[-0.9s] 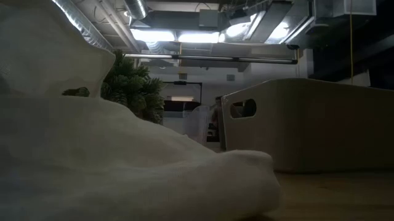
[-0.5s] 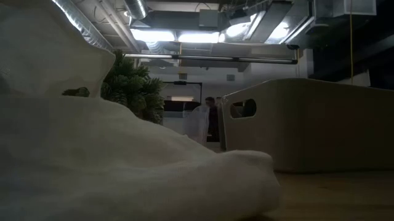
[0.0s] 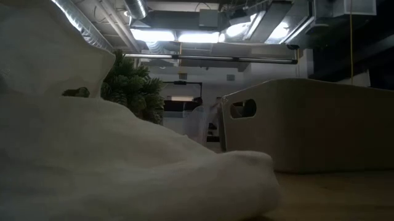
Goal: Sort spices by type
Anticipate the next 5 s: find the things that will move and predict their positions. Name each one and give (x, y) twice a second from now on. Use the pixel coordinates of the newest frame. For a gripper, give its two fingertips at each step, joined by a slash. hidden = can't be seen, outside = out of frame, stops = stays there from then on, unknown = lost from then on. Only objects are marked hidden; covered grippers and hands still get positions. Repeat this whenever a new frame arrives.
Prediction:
black robot gripper: outside (329, 10)/(337, 18) (316, 26)/(322, 33) (305, 41)/(309, 47) (308, 47)/(311, 60) (310, 52)/(313, 69) (311, 56)/(312, 72) (310, 60)/(309, 76) (304, 65)/(308, 76) (302, 65)/(303, 74) (302, 64)/(300, 72)

